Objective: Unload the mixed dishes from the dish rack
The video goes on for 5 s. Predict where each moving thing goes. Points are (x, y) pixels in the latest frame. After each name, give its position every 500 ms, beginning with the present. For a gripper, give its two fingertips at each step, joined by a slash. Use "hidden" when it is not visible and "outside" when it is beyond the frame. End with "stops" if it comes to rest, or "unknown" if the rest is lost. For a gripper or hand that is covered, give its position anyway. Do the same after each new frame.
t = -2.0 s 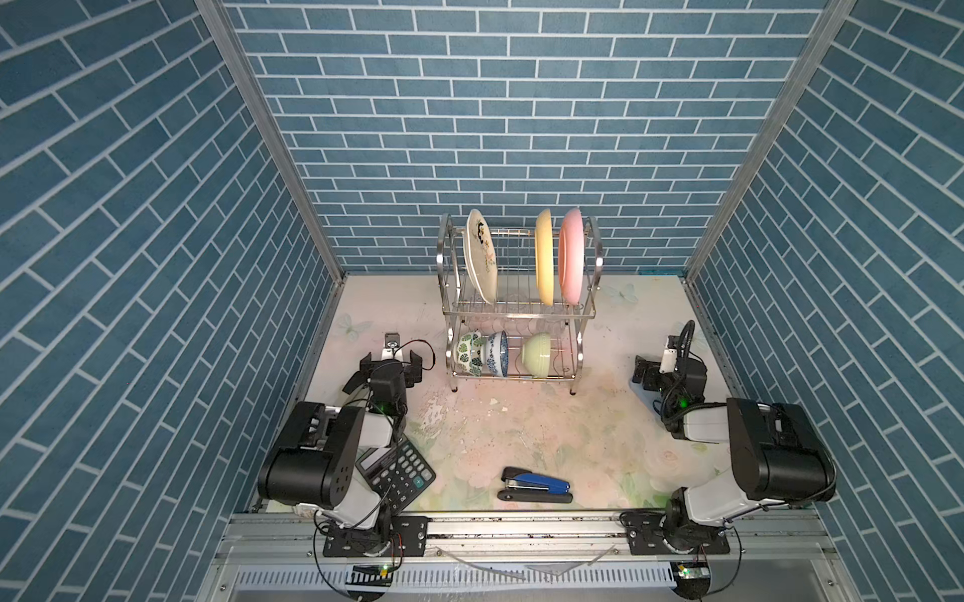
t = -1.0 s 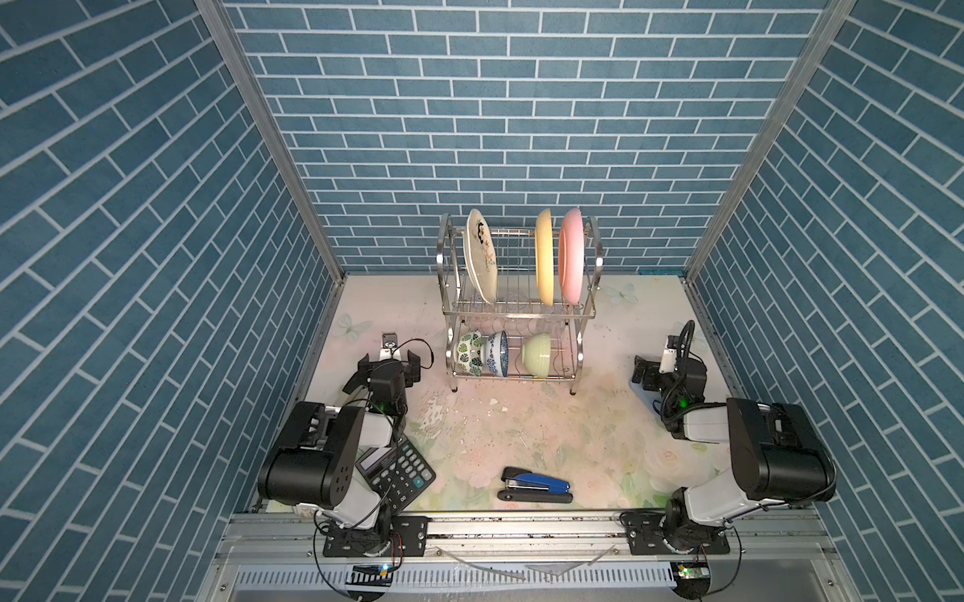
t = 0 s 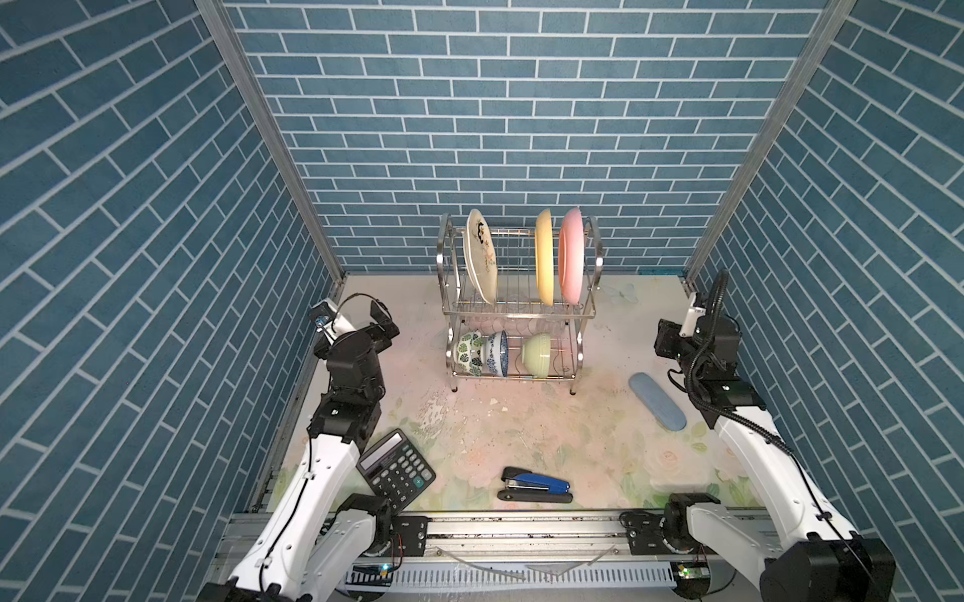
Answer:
two-tier metal dish rack: (518, 303) (518, 303) (518, 303) (518, 303) (518, 303) (518, 301) (519, 291) (521, 276) (523, 268) stops
pink plate: (571, 256) (571, 256) (571, 256) (571, 256) (571, 256) (569, 254) (569, 244) (569, 228) (571, 220) stops
yellow plate: (544, 257) (544, 257) (544, 257) (544, 257) (544, 257) (544, 256) (544, 246) (545, 230) (547, 221) stops
cream plate with dark pattern: (480, 256) (480, 256) (480, 256) (480, 256) (480, 256) (480, 256) (482, 245) (485, 230) (488, 221) stops
green leaf-patterned bowl: (470, 352) (470, 352) (470, 352) (470, 352) (470, 352) (470, 352) (472, 341) (476, 325) (477, 316) stops
blue and white bowl: (496, 354) (496, 354) (496, 354) (496, 354) (496, 354) (496, 354) (498, 342) (500, 326) (502, 318) stops
pale green bowl: (536, 355) (536, 355) (536, 355) (536, 355) (536, 355) (536, 354) (537, 342) (539, 326) (541, 318) stops
robot's left gripper: (335, 327)/(374, 304) (363, 272)/(402, 261) (411, 269)/(442, 269) (424, 272)/(446, 272) (431, 268)/(446, 269) (441, 264)/(448, 265) (444, 255)/(451, 255) (450, 238)/(457, 238) (454, 228)/(460, 229) (448, 237)/(465, 237) (440, 235)/(463, 236)
robot's right gripper: (660, 322)/(683, 327) (652, 284)/(669, 286) (610, 269)/(620, 268) (592, 267)/(604, 265) (590, 262)/(602, 261) (591, 260)/(597, 259) (588, 251)/(595, 251) (589, 232)/(595, 232) (590, 224)/(596, 224) (587, 228)/(600, 229) (598, 228)/(611, 229)

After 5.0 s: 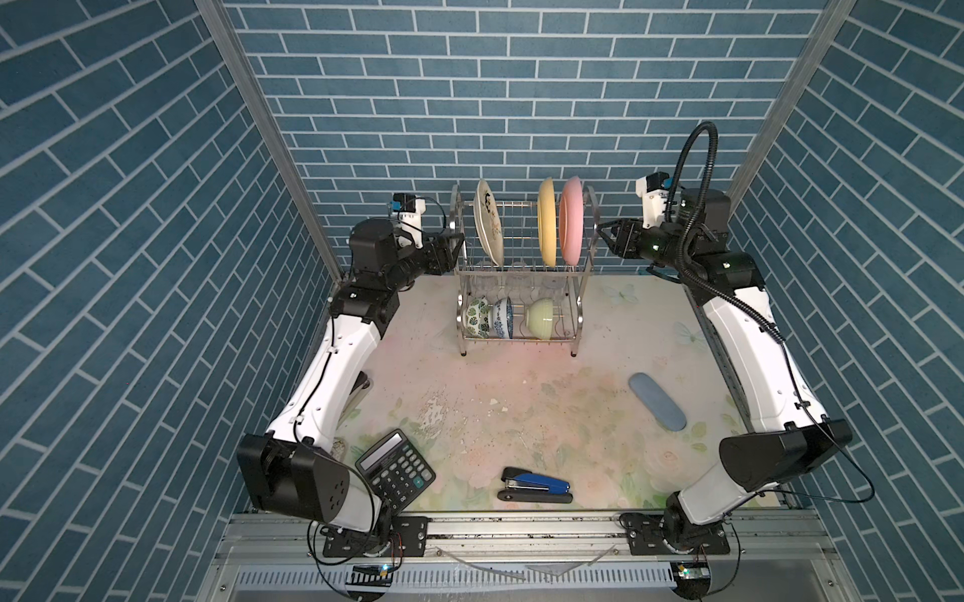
pink plate: (571, 220) (571, 220) (571, 220) (571, 220) (572, 215) (573, 210) (574, 202) (573, 193) (559, 204) (534, 250) (521, 289)
robot's left gripper: (440, 235)/(463, 236) (440, 257)/(464, 257) (442, 262)/(465, 261) (443, 259)/(466, 258) (444, 260)/(467, 258) (445, 258)/(466, 257) (452, 256)/(462, 255) (452, 253)/(462, 253) (446, 251)/(466, 249) (426, 242)/(452, 241) (420, 269)/(446, 264)
robot's right gripper: (598, 228)/(611, 229) (584, 220)/(593, 220) (575, 210)/(581, 210) (572, 211)/(574, 211) (568, 211)/(569, 212) (569, 204)/(570, 205) (571, 196)/(572, 196) (575, 186)/(576, 186) (565, 207)/(566, 206) (540, 277)/(540, 275) (515, 332)/(516, 329)

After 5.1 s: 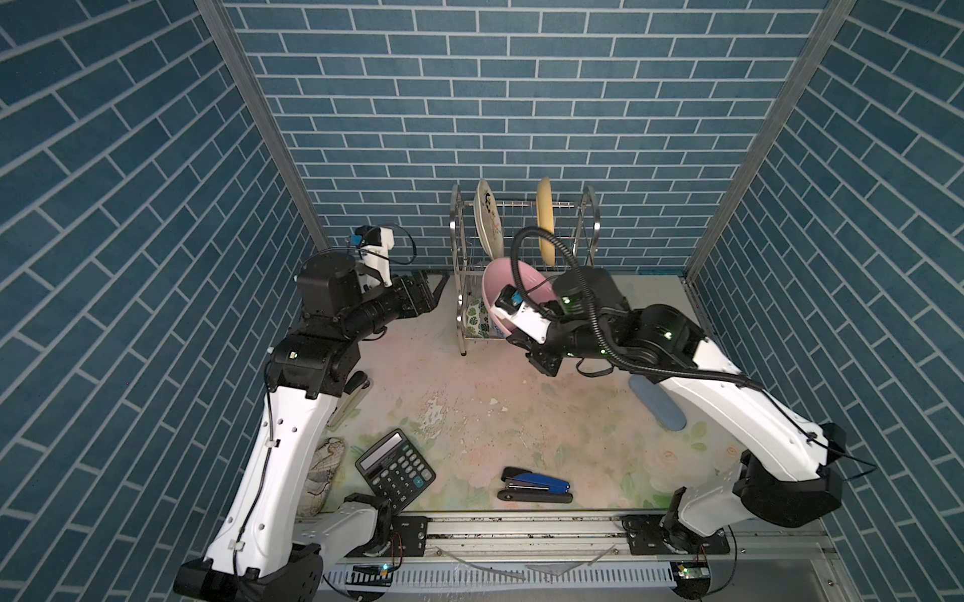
pink plate: (518, 296) (509, 331) (497, 347) (495, 359) (497, 367) (493, 377) (495, 383) (500, 388) (505, 394) (513, 397) (518, 392)
robot's left gripper: (420, 278)/(447, 273) (429, 325)/(455, 317) (442, 348)/(459, 341) (458, 358)/(462, 357) (460, 365)/(463, 364) (457, 373)/(460, 372) (459, 380)/(462, 379) (466, 383)/(469, 382) (474, 390)/(477, 389) (479, 398)/(486, 396) (474, 394)/(489, 390)
robot's right gripper: (508, 340)/(510, 337) (494, 374)/(494, 371) (482, 392)/(483, 389) (480, 409)/(481, 406) (471, 425)/(481, 388) (492, 393)/(514, 360) (537, 377)/(554, 374) (533, 383)/(545, 384) (536, 389)/(541, 390) (546, 395)/(548, 395) (549, 391)/(551, 391)

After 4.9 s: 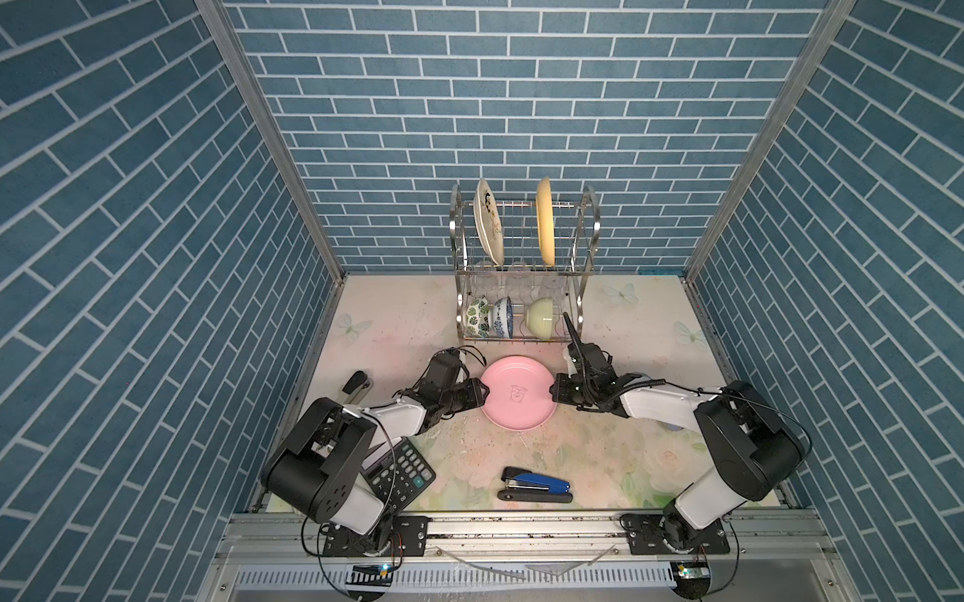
robot's left gripper: (475, 395)/(489, 391) (473, 392)/(491, 387) (459, 369)/(483, 365) (429, 322)/(462, 318) (418, 268)/(451, 260) (429, 242)/(456, 235) (445, 232)/(459, 229) (451, 227)/(459, 226) stops
robot's right gripper: (550, 391)/(552, 391) (544, 389)/(554, 392) (560, 371)/(584, 375) (575, 324)/(602, 323) (553, 263)/(579, 255) (547, 234)/(570, 228) (549, 233)/(564, 230) (540, 219)/(554, 216) (536, 216)/(542, 216) (538, 215)/(541, 214) (538, 208)/(541, 208)

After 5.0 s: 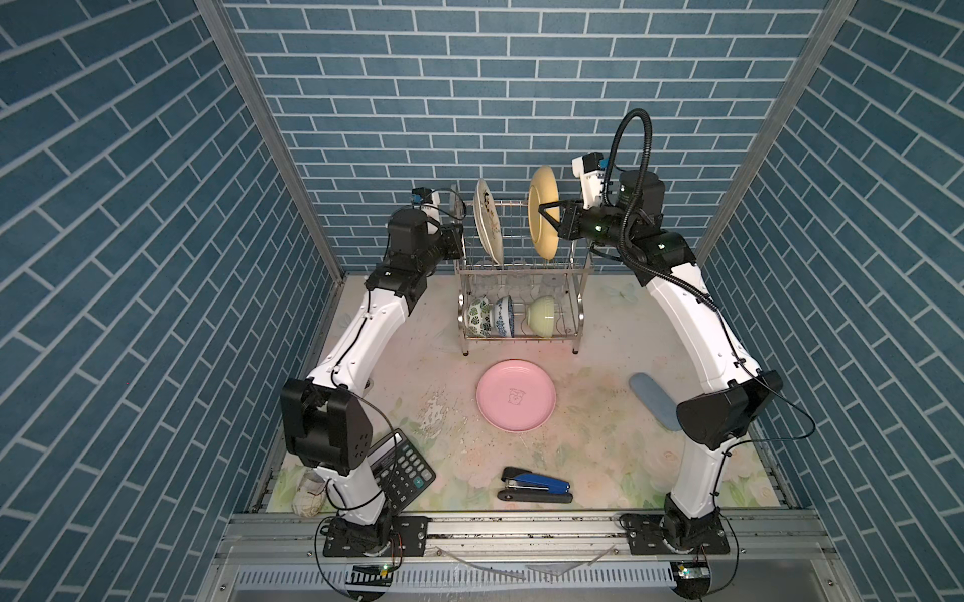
yellow plate: (544, 214) (541, 214) (526, 248) (497, 320) (491, 348) (488, 357) (488, 362) (490, 359) (493, 359) (497, 363) (505, 373)
robot's left gripper: (452, 227)/(460, 226) (432, 223)/(460, 217) (404, 230)/(435, 221) (402, 274)/(434, 266) (421, 318)/(452, 311) (453, 351)/(467, 347) (459, 352)/(463, 351) (461, 348)/(464, 346) (463, 347)/(467, 346) (465, 352)/(469, 351) (458, 372)/(477, 364)
robot's right gripper: (538, 209)/(541, 208) (540, 212)/(543, 211) (526, 261)/(529, 258) (495, 362)/(498, 356) (480, 388)/(483, 382) (473, 393)/(475, 388) (462, 407)/(472, 374) (500, 391)/(513, 366) (533, 348)/(547, 345) (532, 354)/(533, 354) (542, 367)/(543, 367)

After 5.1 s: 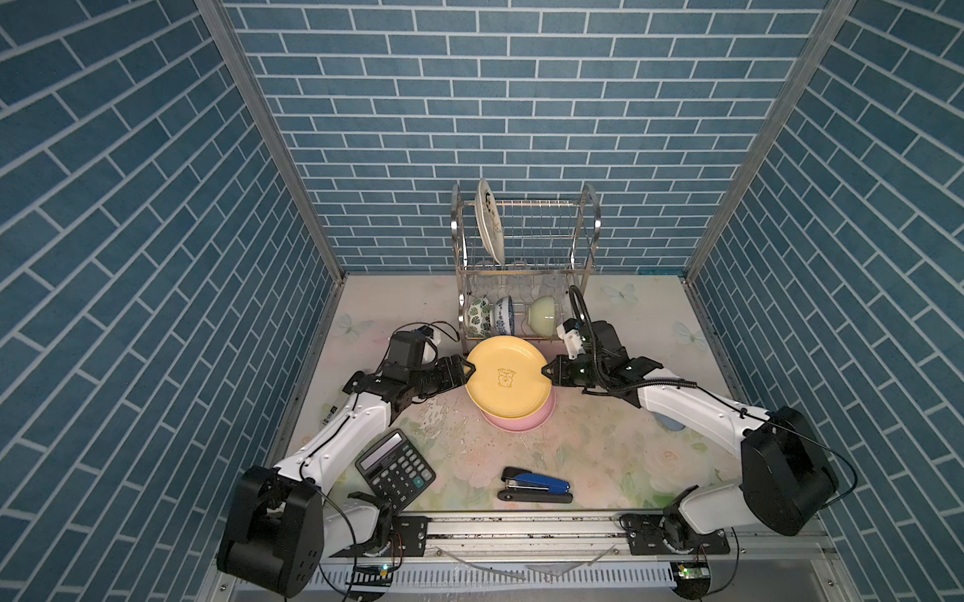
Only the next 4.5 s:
robot's left gripper: (451, 377)/(473, 368) (430, 375)/(456, 364) (430, 376)/(456, 365) (431, 372)/(456, 361) (411, 320)/(442, 309) (423, 260)/(457, 254) (437, 246)/(465, 243) (448, 244)/(461, 243) stops
robot's right gripper: (543, 370)/(545, 371) (552, 382)/(554, 383) (553, 386)/(555, 386) (547, 385)/(563, 386) (550, 339)/(570, 334) (516, 272)/(535, 263) (497, 244)/(515, 236) (485, 240)/(502, 232) (479, 236)/(496, 228) (472, 240)/(489, 232)

